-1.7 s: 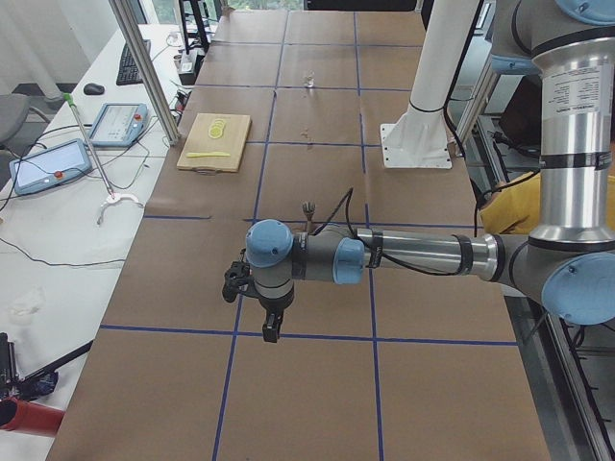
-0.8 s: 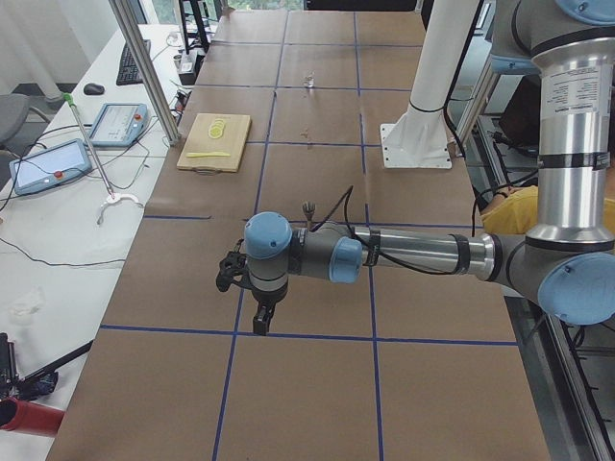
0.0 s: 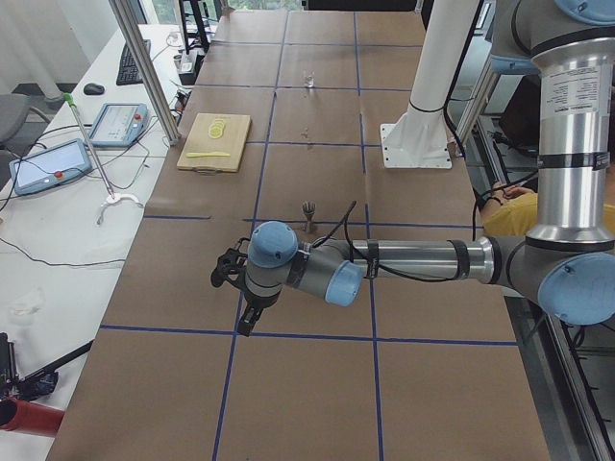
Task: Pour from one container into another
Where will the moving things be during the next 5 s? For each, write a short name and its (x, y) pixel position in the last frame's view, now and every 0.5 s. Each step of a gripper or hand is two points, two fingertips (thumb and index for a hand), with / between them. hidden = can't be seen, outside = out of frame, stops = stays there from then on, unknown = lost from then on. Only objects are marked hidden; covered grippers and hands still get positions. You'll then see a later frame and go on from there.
robot's left gripper: (248, 329)/(265, 298) (228, 306)/(251, 280) (217, 286)/(243, 262) (218, 252)/(242, 230) (245, 202)/(262, 179) (263, 189)/(274, 167) (273, 196)/(279, 174) (284, 208)/(286, 187) (294, 213)/(296, 192) (300, 218)/(302, 198) (300, 220)/(301, 199)

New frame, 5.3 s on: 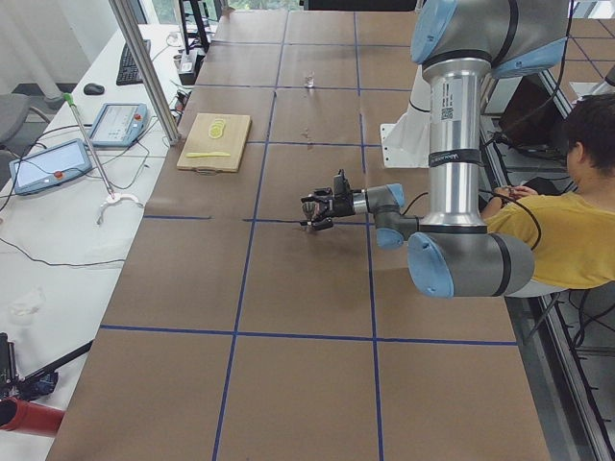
robot's left gripper: (300, 223)/(301, 202) (301, 226)/(302, 206) (304, 228)/(305, 208) stops

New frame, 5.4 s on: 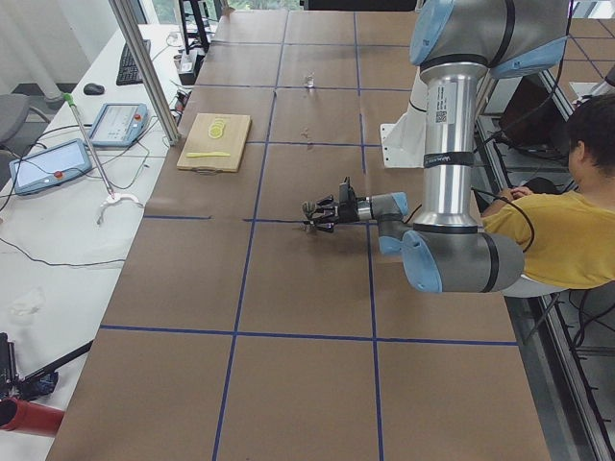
steel jigger: (308, 216) (308, 207) (308, 199) (306, 187) (298, 163) (290, 139) hidden hidden hidden hidden hidden
person's left hand: (513, 192)/(509, 187) (515, 192)/(511, 187) (517, 191)/(513, 187) (518, 191)/(515, 186) (520, 191)/(517, 185) (522, 190)/(519, 185) (521, 189)/(517, 184) (517, 188)/(513, 182) (512, 186)/(507, 180) (497, 182)/(493, 176) outside
robot's left gripper: (304, 223)/(305, 212) (303, 218)/(303, 214) (303, 211)/(303, 206) (303, 193)/(305, 189) (298, 169)/(301, 165) (287, 145)/(292, 143) (282, 116)/(287, 116) (285, 95)/(291, 94) (278, 85)/(284, 85) stops
robot's right gripper: (302, 8)/(299, 1) (302, 8)/(299, 1) (302, 8)/(299, 1) (302, 8)/(299, 1) (302, 8)/(299, 1) (301, 8)/(299, 1) (300, 8)/(298, 1) (299, 8)/(298, 1) (297, 7)/(296, 0) (296, 15)/(297, 10) (305, 34)/(309, 29)

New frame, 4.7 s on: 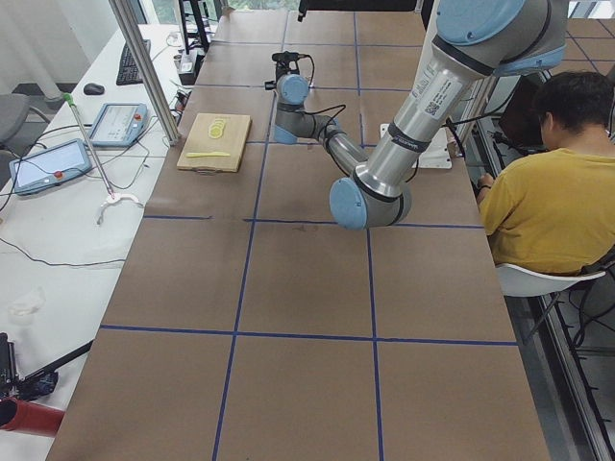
robot's right gripper: (299, 22)/(302, 18) (308, 43)/(313, 37) (310, 57)/(315, 49) (308, 69)/(312, 59) (308, 72)/(311, 63) (306, 80)/(309, 69) (305, 82)/(308, 71) (305, 82)/(308, 72) (304, 85)/(307, 75) stops

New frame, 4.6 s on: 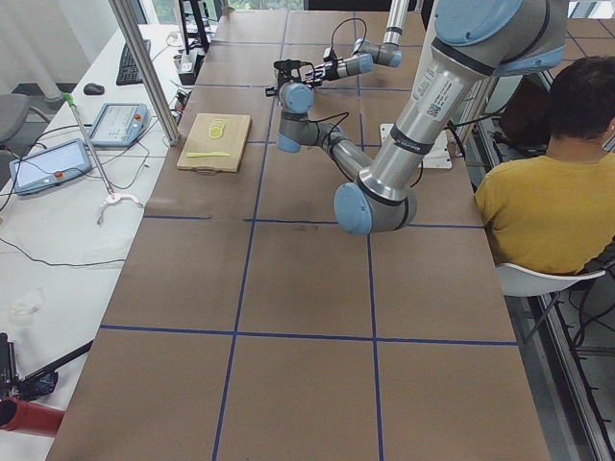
small clear glass cup: (308, 83) (306, 80) (304, 76) hidden hidden hidden (291, 46) (289, 47) (287, 48) stops
robot's right gripper: (303, 84)/(305, 77) (302, 82)/(304, 76) (301, 79)/(303, 74) (300, 75)/(300, 69) (294, 77)/(294, 71) (287, 74)/(285, 68) (287, 59)/(284, 51) (281, 54)/(278, 44) (278, 54)/(275, 43) (277, 56)/(274, 44) (277, 62)/(274, 49)

